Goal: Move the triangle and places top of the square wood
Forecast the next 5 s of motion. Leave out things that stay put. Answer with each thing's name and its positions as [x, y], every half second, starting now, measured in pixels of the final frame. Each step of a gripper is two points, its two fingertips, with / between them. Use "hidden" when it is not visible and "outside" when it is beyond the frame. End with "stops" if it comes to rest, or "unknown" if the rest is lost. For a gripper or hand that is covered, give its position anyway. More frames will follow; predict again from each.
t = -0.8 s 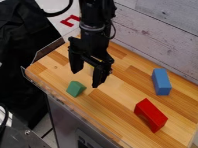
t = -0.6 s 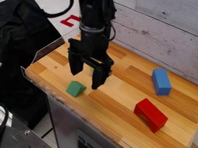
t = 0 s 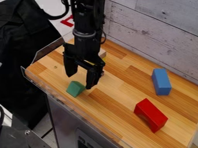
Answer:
green triangular block: [76, 89] [76, 89] [79, 91] [79, 92] [77, 92] [75, 90] [82, 64] [96, 41] [100, 45] [96, 48] [94, 49]
black robot gripper: [71, 76]/[90, 88] [71, 79]/[90, 91] [69, 82]/[88, 92] [68, 83]/[87, 93] [69, 86]/[85, 94] [70, 86]/[83, 92] [77, 59]/[91, 65] [90, 38]/[105, 43] [94, 42]/[108, 46] [90, 45]/[104, 48] [87, 46]/[101, 50]

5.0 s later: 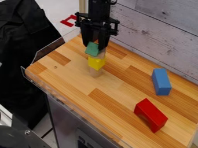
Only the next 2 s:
black robot gripper: [87, 46]/[101, 50] [83, 48]/[100, 53] [70, 51]/[90, 59] [57, 55]/[80, 65] [49, 57]/[74, 69]

